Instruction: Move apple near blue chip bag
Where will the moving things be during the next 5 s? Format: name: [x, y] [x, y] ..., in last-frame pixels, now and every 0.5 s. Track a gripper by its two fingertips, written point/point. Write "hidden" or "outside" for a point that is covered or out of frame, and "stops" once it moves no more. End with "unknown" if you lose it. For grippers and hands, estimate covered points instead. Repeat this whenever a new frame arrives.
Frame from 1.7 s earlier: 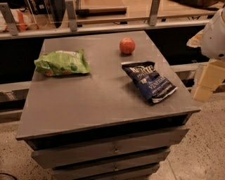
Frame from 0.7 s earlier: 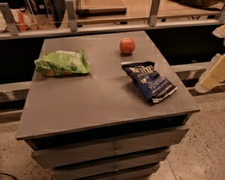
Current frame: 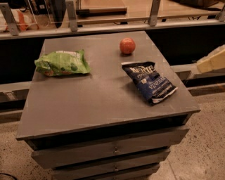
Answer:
blue chip bag: [149, 81] [149, 81] [149, 81] [149, 81] [149, 81] [149, 81] [148, 81] [146, 79] [144, 76] stops
robot gripper: [198, 67]/[224, 27] [186, 53]/[220, 23] [177, 48]/[208, 23] [172, 45]/[199, 23] [170, 47]/[194, 24] [163, 53]/[183, 28] [155, 61]/[171, 33] [144, 65]/[160, 34] [137, 57]/[157, 32] [133, 51]/[155, 31] [130, 53]/[152, 34]

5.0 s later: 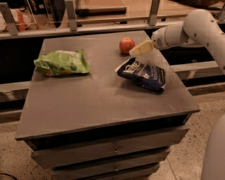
red apple: [127, 46] [127, 46] [127, 46] [127, 46] [125, 47] [124, 48] [126, 46] [132, 44] [139, 47] [145, 50] [148, 54]
robot gripper: [130, 53]/[152, 34] [128, 56]/[147, 36] [124, 57]/[142, 38] [122, 57]/[135, 39] [121, 55]/[130, 41] [121, 53]/[127, 43] [124, 51]/[129, 42] [130, 50]/[136, 40] [138, 52]/[143, 42] [144, 55]/[149, 44] [147, 58]/[151, 49]

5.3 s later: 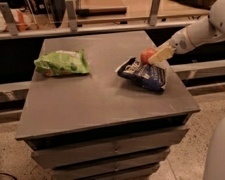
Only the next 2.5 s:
robot gripper: [149, 61]/[152, 52] [148, 65]/[151, 54] [147, 65]/[151, 54] [148, 65]/[155, 51] [152, 62]/[163, 42] [155, 60]/[167, 37]

